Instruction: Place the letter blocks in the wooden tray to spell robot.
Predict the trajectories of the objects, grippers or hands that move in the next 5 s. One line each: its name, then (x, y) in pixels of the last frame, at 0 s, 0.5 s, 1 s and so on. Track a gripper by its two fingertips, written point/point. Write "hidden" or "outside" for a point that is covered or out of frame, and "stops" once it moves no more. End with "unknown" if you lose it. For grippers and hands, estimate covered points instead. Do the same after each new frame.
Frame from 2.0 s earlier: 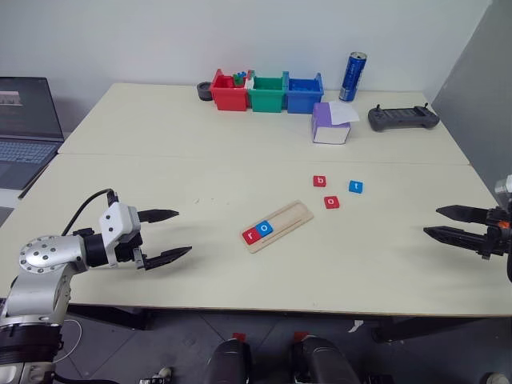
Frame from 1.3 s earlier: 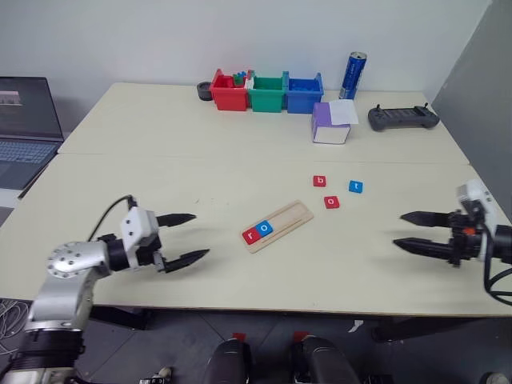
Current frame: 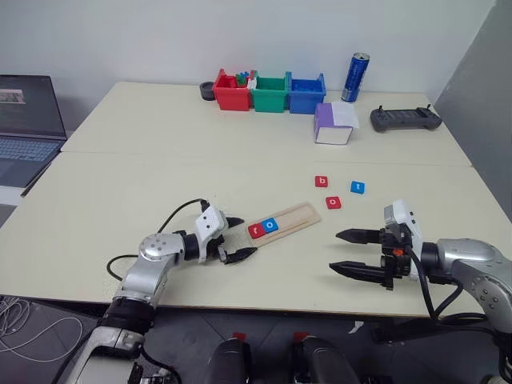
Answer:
wooden tray: (282, 225) (287, 226) (300, 240) (308, 268) (306, 259) (304, 251) (303, 249) (303, 249) (300, 250) stops
red letter r block: (256, 230) (261, 233) (272, 239) (276, 259) (274, 253) (272, 246) (272, 245) (271, 246) (268, 246) stops
blue letter o block: (270, 226) (275, 228) (288, 238) (296, 262) (293, 255) (291, 247) (290, 246) (290, 246) (287, 246) stops
left gripper: (245, 221)/(258, 249) (260, 222)/(270, 251) (270, 228)/(275, 257) (278, 247)/(275, 279) (274, 240)/(273, 272) (271, 232)/(272, 265) (259, 229)/(260, 262) (240, 226)/(243, 261) (231, 228)/(234, 264) (228, 226)/(232, 262) (227, 224)/(233, 261)
right gripper: (335, 235)/(329, 265) (340, 237)/(330, 265) (358, 237)/(345, 263) (383, 241)/(368, 266) (376, 243)/(362, 269) (369, 246)/(356, 273) (359, 227)/(343, 247) (344, 195)/(323, 203) (331, 182)/(310, 184) (324, 181)/(302, 183) (321, 181)/(306, 183)

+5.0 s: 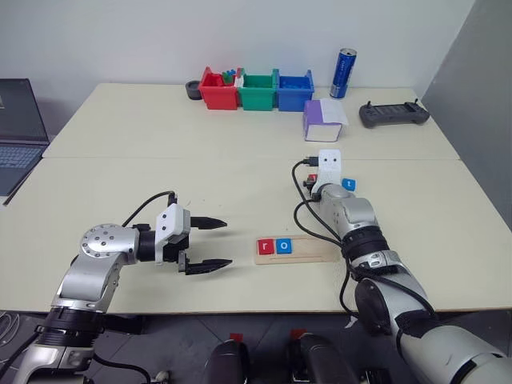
red letter b block: (314, 179) (385, 211) (387, 218) (388, 224) (390, 230) (389, 230) (361, 230) (320, 242) (311, 242) (303, 243) (297, 244)
left gripper: (227, 224)/(233, 261) (230, 216)/(234, 252) (229, 217)/(232, 253) (228, 218)/(231, 254) (226, 218)/(228, 254) (224, 222)/(226, 258) (222, 227)/(223, 264) (224, 234)/(226, 270) (227, 231)/(229, 267) (230, 227)/(233, 264) (231, 226)/(234, 262)
right gripper: (321, 181)/(306, 183) (395, 211)/(379, 216) (396, 212)/(386, 227) (396, 213)/(393, 237) (395, 216)/(397, 247) (390, 222)/(390, 242) (362, 221)/(363, 238) (322, 233)/(322, 249) (313, 233)/(315, 249) (305, 233)/(307, 250) (300, 234)/(302, 251)

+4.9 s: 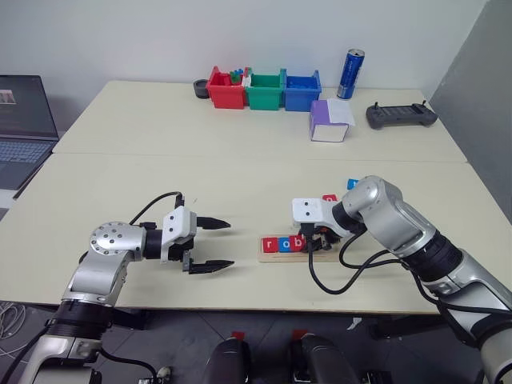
right gripper: (300, 234)/(302, 250) (299, 235)/(301, 252) (298, 237)/(300, 254) (298, 235)/(301, 252) (299, 235)/(302, 253) (298, 236)/(300, 254) (296, 234)/(300, 257) (312, 203)/(311, 235) (346, 191)/(328, 207) (346, 195)/(324, 206) (350, 202)/(329, 211)

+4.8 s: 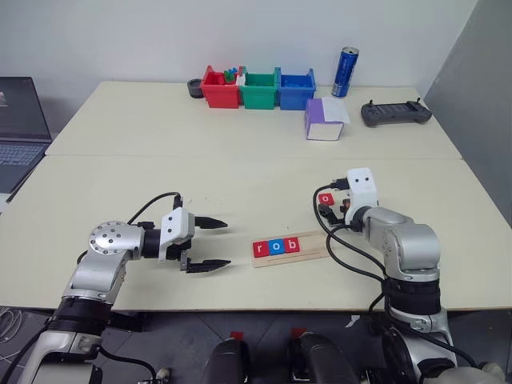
red letter o block: (326, 199) (349, 212) (373, 224) (374, 231) (372, 233) (371, 234) (371, 234) (371, 234) (371, 234) (370, 236) (352, 238)
left gripper: (228, 225)/(231, 262) (228, 222)/(231, 259) (229, 220)/(231, 256) (231, 222)/(232, 259) (231, 225)/(233, 262) (231, 225)/(233, 262) (224, 219)/(231, 257) (223, 228)/(228, 269) (222, 233)/(227, 274) stops
right gripper: (341, 197)/(319, 207) (363, 210)/(343, 218) (385, 223)/(367, 228) (384, 228)/(370, 237) (378, 226)/(373, 247) (372, 223)/(375, 255) (371, 222)/(374, 253) (372, 223)/(375, 255) (370, 223)/(372, 254) (367, 226)/(368, 250) (347, 230)/(349, 246)

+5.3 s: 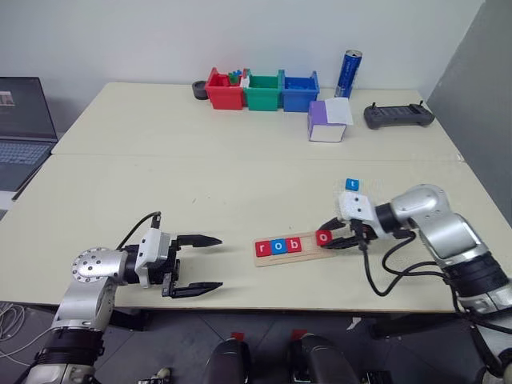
red letter o block: (324, 238) (315, 237) (311, 240) stops
right gripper: (318, 229)/(322, 246) (310, 228)/(312, 246) (306, 231)/(309, 249) (304, 232)/(307, 253) (301, 230)/(307, 259) (306, 222)/(313, 258) (304, 250)/(304, 254) (303, 249)/(304, 253) (305, 246)/(305, 250) (309, 234)/(310, 238) (319, 242)/(320, 245)

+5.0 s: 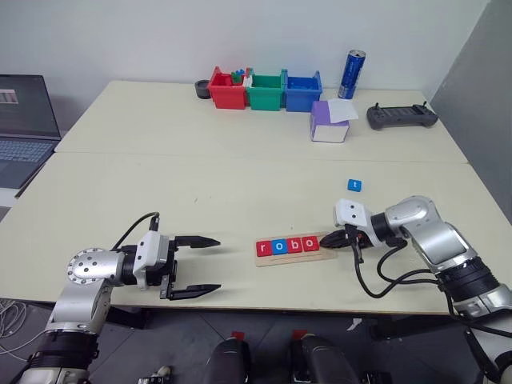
blue letter t block: (354, 186) (354, 186) (354, 185) (352, 184) (354, 187) (362, 195) (382, 239) (378, 239) (381, 240) stops
right gripper: (319, 242)/(320, 245) (317, 243)/(318, 246) (356, 169)/(348, 172) (362, 177)/(345, 181) (363, 187)/(343, 190) (371, 195)/(354, 198) (390, 238)/(372, 242) (387, 226)/(364, 241) (383, 223)/(376, 252) (380, 233)/(384, 264) (376, 233)/(379, 257)

